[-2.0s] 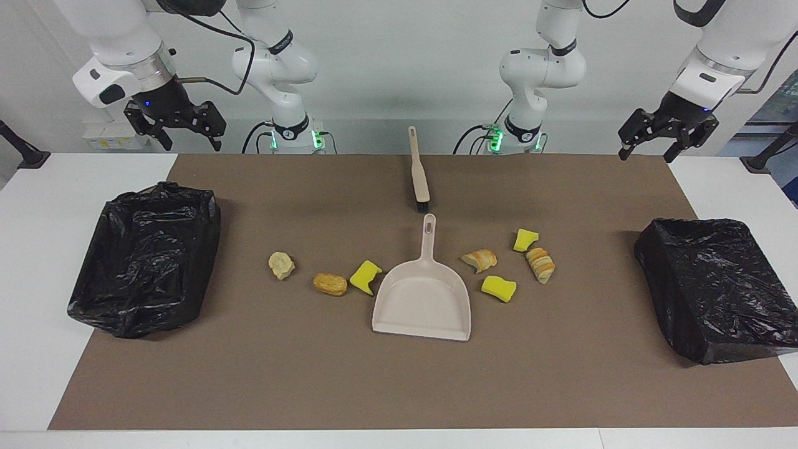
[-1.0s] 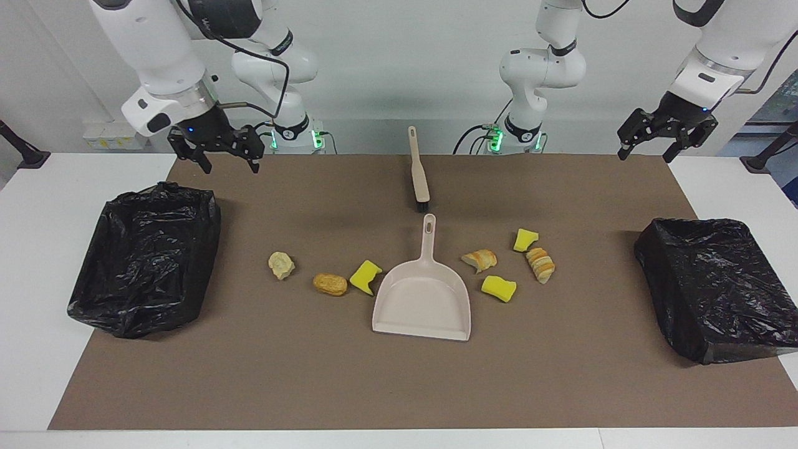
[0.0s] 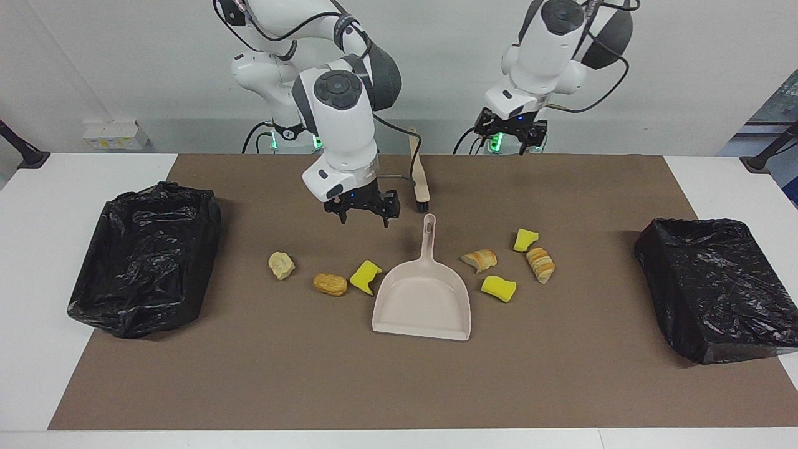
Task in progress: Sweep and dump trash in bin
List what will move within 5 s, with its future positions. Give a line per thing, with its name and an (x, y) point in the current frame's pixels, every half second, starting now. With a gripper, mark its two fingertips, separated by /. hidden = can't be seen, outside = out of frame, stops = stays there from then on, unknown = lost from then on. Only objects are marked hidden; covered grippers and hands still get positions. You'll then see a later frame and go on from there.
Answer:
beige dustpan: (423, 294) (423, 294) (423, 294) (423, 294) (422, 300) (406, 312) (397, 291) (393, 271) (411, 258) stops
beige hand brush: (419, 172) hidden hidden hidden hidden (451, 185) (514, 203) (566, 220) (561, 234) (550, 241) (523, 242)
striped bread roll: (540, 264) (540, 264) (540, 264) (540, 264) (540, 264) (540, 264) (540, 264) (540, 264) (540, 264) (533, 264) (506, 264)
small yellow sponge piece: (525, 239) (525, 239) (525, 239) (525, 239) (525, 239) (525, 239) (525, 239) (525, 239) (525, 239) (524, 239) (502, 238)
robot's left gripper: (484, 145)/(520, 153) (424, 141)/(455, 146) (399, 147)/(427, 151) (403, 151)/(423, 154) (417, 151)/(425, 152) (449, 160)/(457, 160) (518, 184)/(527, 185) (556, 193)/(564, 193) (544, 211)/(552, 210) (534, 217)/(543, 216) (509, 217)/(518, 217)
robot's right gripper: (345, 222)/(384, 225) (382, 238)/(418, 243) (417, 239)/(451, 243) (419, 244)/(439, 246) (415, 248)/(427, 249) (370, 260)/(382, 256) (330, 266)/(338, 256) (337, 264)/(339, 254) (363, 257)/(363, 246) stops

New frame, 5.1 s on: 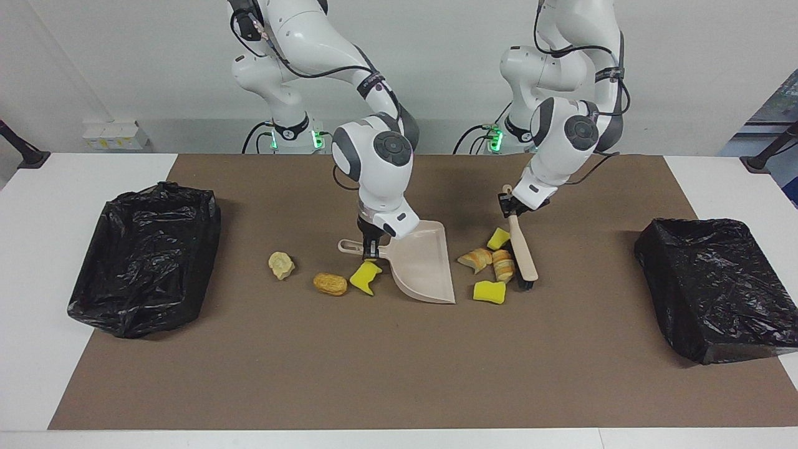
beige hand brush: (520, 242) (479, 236) (448, 226) (440, 221) (476, 226) (478, 236) (453, 240) (421, 228) (421, 219) (429, 207) (435, 195)
small croissant: (475, 259) (443, 257) (416, 266) (403, 268) (403, 268) (403, 268) (402, 268) (397, 271) (395, 271) stops
striped bread roll: (503, 264) (463, 257) (432, 253) (417, 252) (418, 252) (418, 252) (417, 252) (404, 252) stops
small yellow sponge piece: (499, 238) (462, 230) (456, 234) (455, 244) (455, 244) (453, 245) (444, 245) (413, 239) (412, 238) stops
oblong yellow sponge piece: (489, 292) (468, 292) (464, 281) (464, 268) (463, 268) (459, 270) (440, 276) (418, 277) (423, 271) (432, 263) (427, 263)
robot's left gripper: (506, 217)/(514, 216) (471, 208)/(480, 209) (431, 200)/(440, 201) (425, 190)/(434, 191) (465, 204)/(473, 201) (457, 213)/(465, 211) (435, 215)/(444, 213) (409, 203)/(417, 202) (408, 190)/(416, 190) (413, 180)/(421, 179) (418, 165)/(427, 164)

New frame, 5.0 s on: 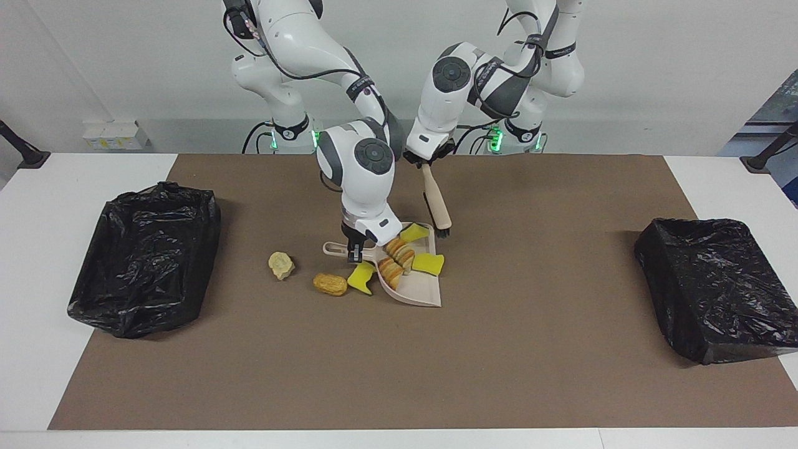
beige dustpan: (401, 262) (395, 261) (373, 255) (305, 249) (237, 243) (166, 237) (104, 233) (89, 234) (69, 207) (136, 230) (217, 264)
beige hand brush: (435, 196) (433, 171) (420, 156) (417, 159) (414, 163) stops
small croissant: (390, 272) (383, 273) (361, 269) (293, 264) (226, 259) (152, 250) (88, 242) (102, 258) (155, 277) stops
striped bread roll: (400, 253) (391, 252) (368, 246) (305, 240) (241, 235) (173, 227) (115, 224) (123, 241) (140, 260) hidden (141, 261)
small yellow sponge piece: (414, 232) (404, 231) (381, 224) (320, 217) (258, 209) (195, 204) (143, 206) (152, 221) (182, 226) stops
oblong yellow sponge piece: (428, 263) (420, 261) (399, 253) (334, 248) (268, 243) (200, 240) (147, 244) (165, 259) (180, 249) (181, 248) hidden
robot's left gripper: (418, 166)/(427, 165) (422, 145)/(431, 143) (401, 130)/(409, 129) (400, 143)/(407, 142) (403, 152)/(415, 151) (398, 153)/(426, 149) (442, 191)/(473, 188) (521, 222)/(554, 220) (582, 204)/(621, 204) (616, 172)/(659, 173) (621, 164)/(663, 165)
robot's right gripper: (352, 262)/(352, 252) (342, 271)/(342, 260) (332, 267)/(332, 256) (265, 265)/(266, 253) (179, 258)/(182, 246) (86, 232)/(91, 220) (15, 217)/(23, 206) (17, 225)/(24, 213) outside (57, 207)/(66, 195) (160, 220)/(173, 212)

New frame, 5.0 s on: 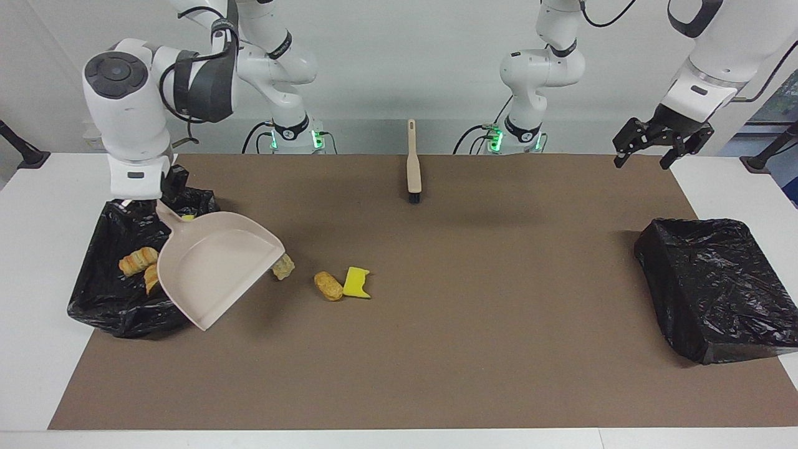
beige dustpan: (214, 263) (298, 286) (372, 295) (415, 293) (427, 289) stops
robot's left gripper: (621, 164)/(663, 165) (618, 163)/(661, 165) (621, 162)/(663, 163) (621, 161)/(664, 162) (621, 162)/(663, 163) (617, 164)/(658, 166) (596, 173)/(638, 177) (550, 189)/(591, 195) (487, 221)/(525, 226) (424, 243)/(459, 247) (409, 246)/(442, 251)
robot's right gripper: (157, 220)/(169, 211) (268, 236)/(281, 231) (353, 239)/(366, 237) (411, 239)/(423, 239) (417, 238)/(429, 238) (416, 241)/(428, 241) (403, 225)/(437, 226) (390, 186)/(423, 185) (389, 153)/(419, 153) (396, 140)/(424, 141) (400, 144)/(415, 145)

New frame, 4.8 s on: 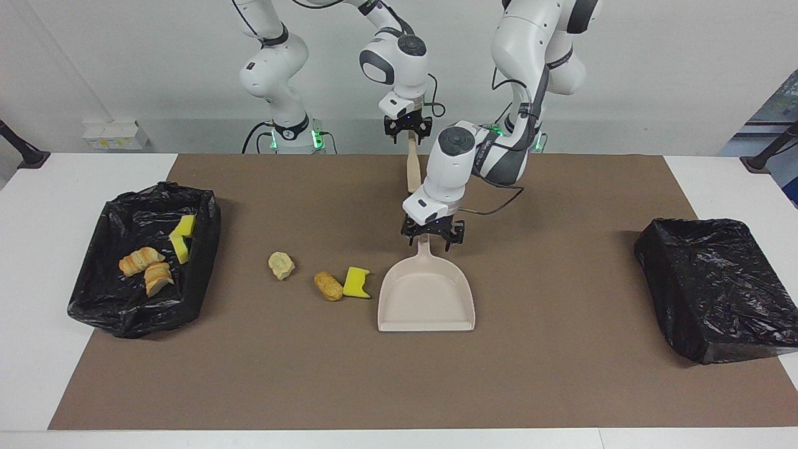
beige dustpan: (425, 289) (426, 290) (437, 295) (448, 286) (451, 276) (447, 274) (440, 274) stops
beige hand brush: (413, 165) (405, 164) (376, 173) (317, 201) (274, 230) (264, 251) (292, 257) (309, 261) (312, 263) (334, 266) (380, 261)
notched yellow sponge piece: (357, 283) (357, 283) (357, 283) (357, 283) (357, 283) (357, 283) (357, 283) (361, 283) (362, 283) (377, 284) (422, 280)
golden oval nugget: (328, 286) (328, 286) (328, 286) (328, 286) (328, 286) (328, 286) (329, 287) (336, 291) (339, 293) (356, 296) (404, 290)
pale round pastry: (281, 264) (281, 264) (281, 264) (281, 264) (281, 264) (281, 264) (308, 264) (328, 267) (332, 268) (351, 269) (401, 260)
robot's left gripper: (412, 245)/(444, 250) (413, 248)/(443, 253) (437, 257)/(448, 258) (472, 248)/(483, 253) (483, 247)/(489, 256) (479, 252)/(485, 262) (474, 253)/(480, 262) stops
robot's right gripper: (397, 143)/(419, 144) (404, 146)/(412, 146) (380, 147)/(388, 148) (321, 168)/(329, 169) (269, 199)/(279, 200) (258, 220)/(268, 221) (292, 226)/(302, 227) (318, 226)/(328, 228) (300, 229)/(309, 230) (325, 233)/(334, 233) (366, 233)/(375, 232)

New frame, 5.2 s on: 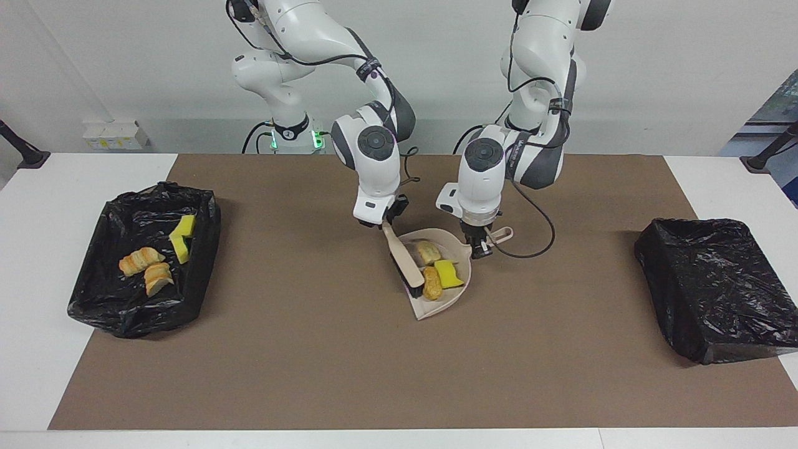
beige dustpan: (438, 269) (439, 272) (453, 271) (482, 264) (545, 249) (611, 237) (679, 222) (725, 216) (752, 224) (766, 233) (776, 229)
beige hand brush: (401, 256) (392, 251) (368, 252) (357, 245) (383, 216) (402, 193) (415, 184) stops
notched yellow sponge piece: (448, 274) (452, 272) (467, 272) (498, 266) (562, 251) (630, 240) (699, 224) (749, 218) (775, 228) (778, 241) (716, 256)
golden oval nugget: (431, 283) (431, 280) (445, 279) (475, 271) (540, 255) (608, 244) (677, 228) (723, 222) (743, 232) (741, 244) (690, 271)
pale round pastry: (426, 252) (432, 253) (447, 252) (477, 246) (538, 229) (601, 218) (664, 204) (712, 199) (738, 208) (739, 222) (722, 228)
robot's left gripper: (470, 249)/(475, 258) (471, 252)/(476, 261) (483, 259)/(488, 268) (519, 244)/(525, 254) (583, 229)/(590, 239) (652, 219)/(661, 229) (716, 199)/(727, 207) (768, 189)/(780, 198) outside outside outside
robot's right gripper: (379, 229)/(387, 225) (369, 224)/(378, 220) (348, 223)/(357, 219) (339, 215)/(349, 212) (372, 185)/(381, 183) (394, 161)/(403, 160) (407, 158)/(416, 157) stops

